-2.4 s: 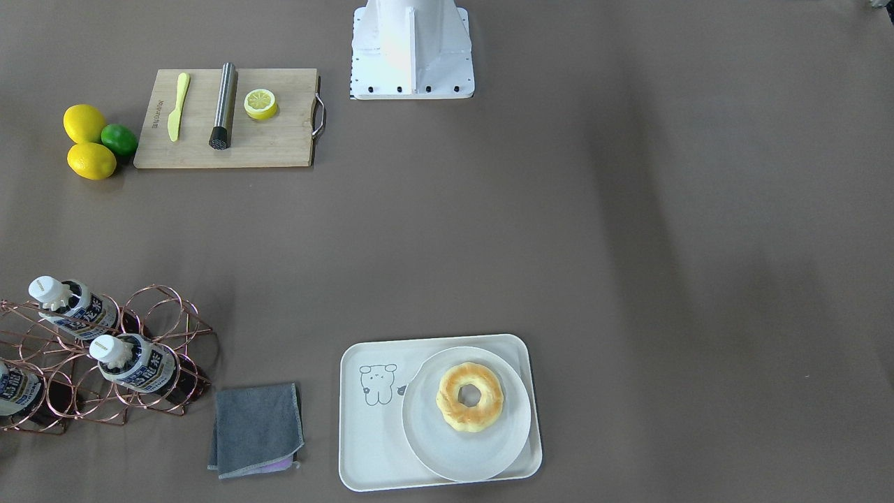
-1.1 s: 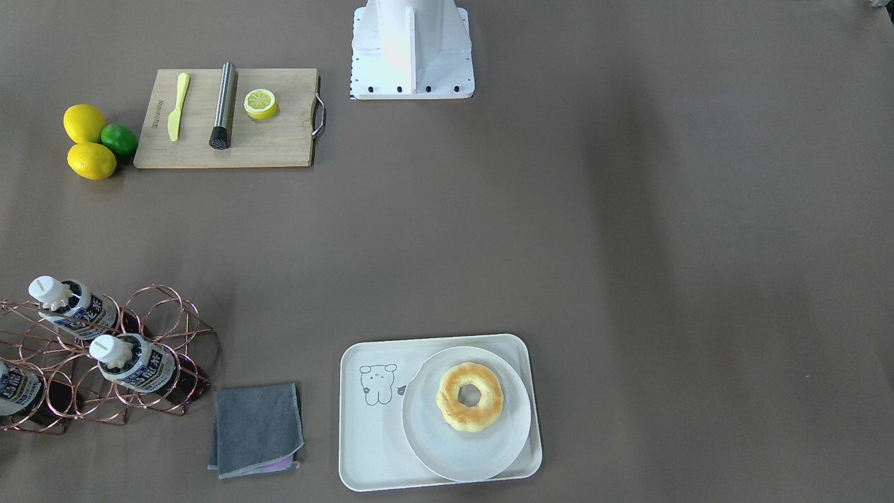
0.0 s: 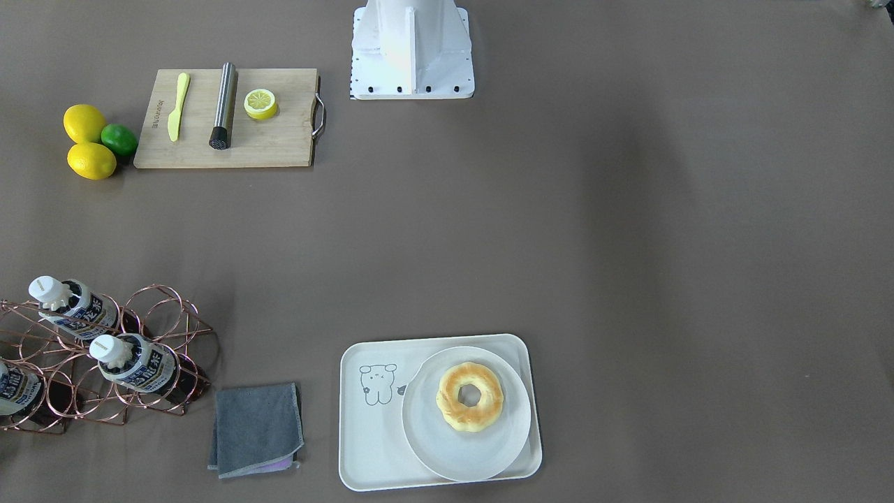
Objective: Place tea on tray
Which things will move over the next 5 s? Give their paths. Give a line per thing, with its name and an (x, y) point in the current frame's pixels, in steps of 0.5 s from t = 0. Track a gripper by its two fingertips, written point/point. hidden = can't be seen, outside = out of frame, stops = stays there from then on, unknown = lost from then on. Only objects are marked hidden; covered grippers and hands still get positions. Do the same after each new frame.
tea bottle with white cap: (88, 314) (88, 314) (88, 314) (88, 314) (88, 314) (88, 314) (88, 314) (90, 304) (93, 272) (97, 241) (165, 222)
robot's left gripper: outside outside outside/(893, 167) outside/(893, 166) outside/(892, 166) outside/(892, 165) outside/(892, 166) outside/(892, 165) outside/(888, 161) stops
robot's right gripper: outside (5, 199)/outside (79, 250)/(17, 259) (87, 266)/(33, 274) (81, 275)/(30, 282) (70, 285)/(20, 291) (71, 288)/(29, 293) (65, 287)/(40, 290) (25, 277)/outside (14, 222)/outside (169, 163)/(142, 166)

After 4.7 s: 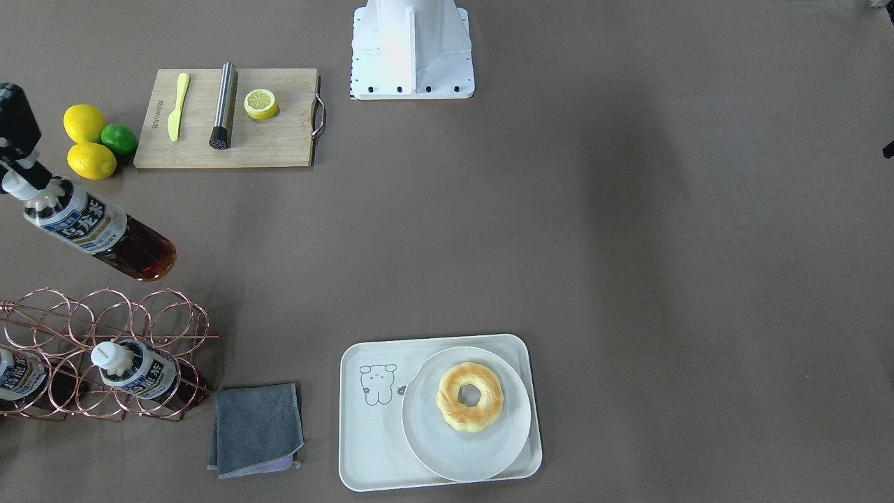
tea bottle with white cap: (98, 229) (208, 218) (318, 207) (422, 197) (427, 203) (431, 203) stops
robot's left gripper: outside/(885, 156) outside/(883, 154) outside/(880, 148) outside/(879, 147) outside/(879, 148) outside/(879, 147) outside/(862, 142) (799, 183)/(744, 160) (624, 180)/(564, 167) (504, 149)/(442, 143) (471, 159)/(412, 157)
robot's right gripper: (48, 190)/(19, 193) (258, 156)/(233, 157) (392, 152)/(370, 152) (427, 168)/(406, 168) (432, 175)/(412, 175) (443, 173)/(409, 174) (391, 183)/(329, 188) (222, 203)/(155, 212) (60, 193)/outside outside outside

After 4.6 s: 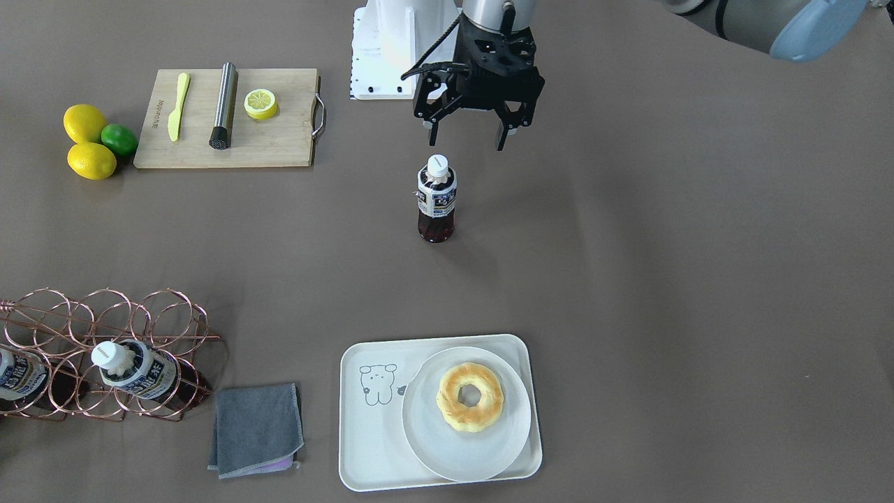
tea bottle with white cap: (436, 201) (436, 201) (436, 201) (436, 201) (436, 201) (435, 201) (432, 198) (425, 213) (407, 271) (389, 328) (376, 368)
robot's left gripper: (496, 149)/(434, 144) (472, 161)/(414, 159) (462, 164)/(412, 164) (453, 165)/(410, 163) (457, 171)/(416, 169) (456, 176)/(421, 176) (447, 175)/(425, 174) (446, 174)/(424, 173) (419, 224)/(394, 225) (400, 307)/(372, 311) (386, 362)/(359, 366)

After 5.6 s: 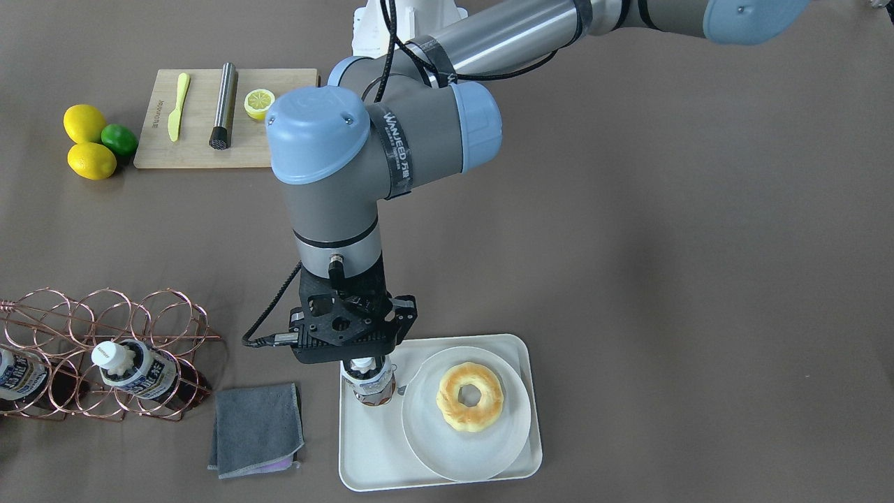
robot's left gripper: (376, 365)/(350, 368) (371, 360)/(345, 363) (383, 359)/(337, 360) (397, 357)/(322, 357) (500, 292)/(426, 285) (732, 250)/(662, 234) outside/(861, 195) outside outside outside outside

